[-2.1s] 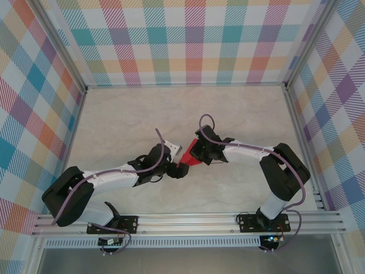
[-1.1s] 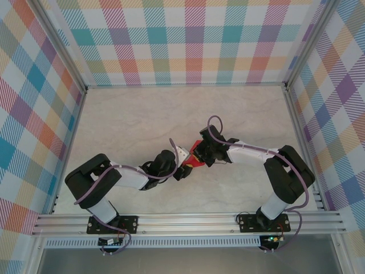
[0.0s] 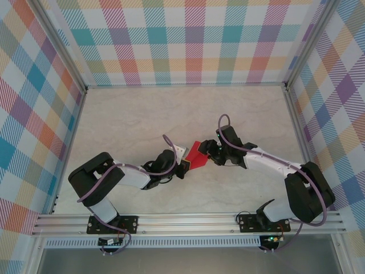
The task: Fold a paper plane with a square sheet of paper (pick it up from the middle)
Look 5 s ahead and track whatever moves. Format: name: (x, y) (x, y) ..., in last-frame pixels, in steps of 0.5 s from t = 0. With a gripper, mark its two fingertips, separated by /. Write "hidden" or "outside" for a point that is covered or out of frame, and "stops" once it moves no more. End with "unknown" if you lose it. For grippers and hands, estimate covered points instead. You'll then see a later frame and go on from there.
robot's right gripper: (200, 150)/(208, 156) (199, 157)/(206, 160) (196, 157)/(201, 159) (193, 156)/(200, 159) (191, 156)/(198, 158) stops

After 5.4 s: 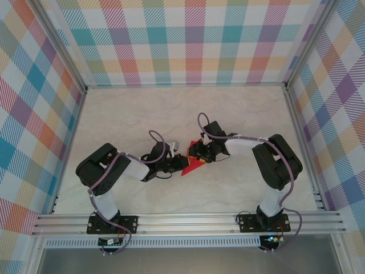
robot's left gripper: (188, 163)/(189, 162) (187, 164)/(190, 163) (184, 165)/(187, 164) (182, 159)/(186, 158) (185, 161)/(186, 160) (190, 161)/(191, 160) (188, 162)/(189, 162) stops

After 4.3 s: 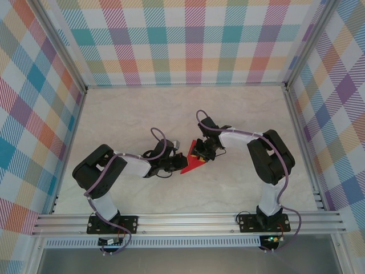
robot's right gripper: (195, 157)/(200, 160) (195, 157)/(200, 160) (193, 155)/(200, 158) (194, 155)/(198, 156) (191, 159)/(193, 159) stops

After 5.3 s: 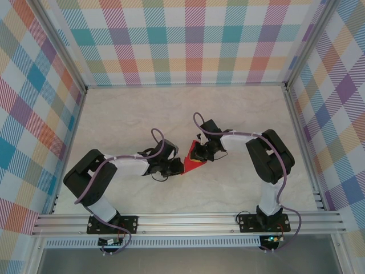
robot's left gripper: (182, 171)/(183, 171) (181, 165)/(182, 164) (185, 169)/(186, 169) (185, 170)/(186, 170) (183, 173)/(184, 173) (181, 170)/(182, 170) (186, 165)/(187, 165) stops
robot's right gripper: (192, 159)/(193, 160) (192, 159)/(193, 160) (192, 159)/(193, 160) (191, 160)/(192, 160) (191, 160)/(192, 160) (191, 160)/(192, 160) (191, 160)/(192, 160) (191, 158)/(193, 159) (190, 147)/(192, 148) (191, 155)/(192, 155) (193, 153)/(194, 153)

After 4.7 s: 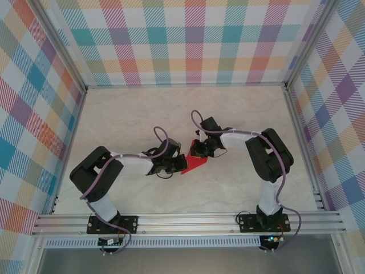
red folded paper: (196, 155) (196, 155) (196, 155) (196, 155) (196, 155) (196, 155) (196, 155) (196, 156) (195, 156) (192, 152) (189, 146)
robot's left gripper: (186, 166)/(186, 166) (186, 167)/(186, 167) (186, 167)/(186, 167) (186, 167)/(186, 167) (186, 167)/(187, 167) (186, 167)/(186, 167) (186, 167)/(186, 167) (181, 161)/(189, 159) (172, 160)/(183, 157) (170, 162)/(183, 157) (167, 163)/(179, 154)
robot's right gripper: (192, 155)/(193, 155) (198, 147)/(199, 147) (204, 137)/(206, 138) (191, 155)/(192, 155) (189, 160)/(190, 160) (196, 151)/(196, 151) (209, 140)/(209, 140) (205, 143)/(212, 147) (195, 153)/(201, 157) (193, 152)/(197, 154) (190, 145)/(190, 145)

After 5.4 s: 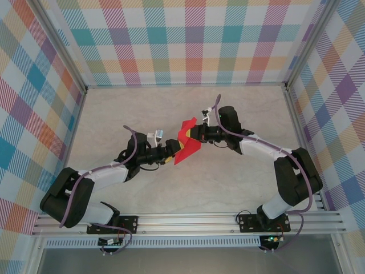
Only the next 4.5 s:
red folded paper: (187, 141) (186, 140) (182, 140) (163, 143) (147, 146) (151, 148) (160, 151) (164, 151) stops
robot's left gripper: (176, 154)/(183, 147) (179, 147)/(181, 144) (180, 146)/(180, 146) (172, 145)/(172, 145) (145, 148)/(145, 148) (151, 153)/(153, 153) (165, 156)/(175, 158) (151, 148)/(165, 145) (133, 160)/(145, 152) (138, 160)/(150, 152)
robot's right gripper: (187, 135)/(187, 135) (186, 135)/(186, 135) (186, 135)/(187, 135) (196, 134)/(205, 137) (203, 141)/(215, 146) (205, 142)/(217, 146) (208, 142)/(221, 148) (186, 149)/(199, 151) (162, 159)/(171, 158) (165, 159)/(170, 158)

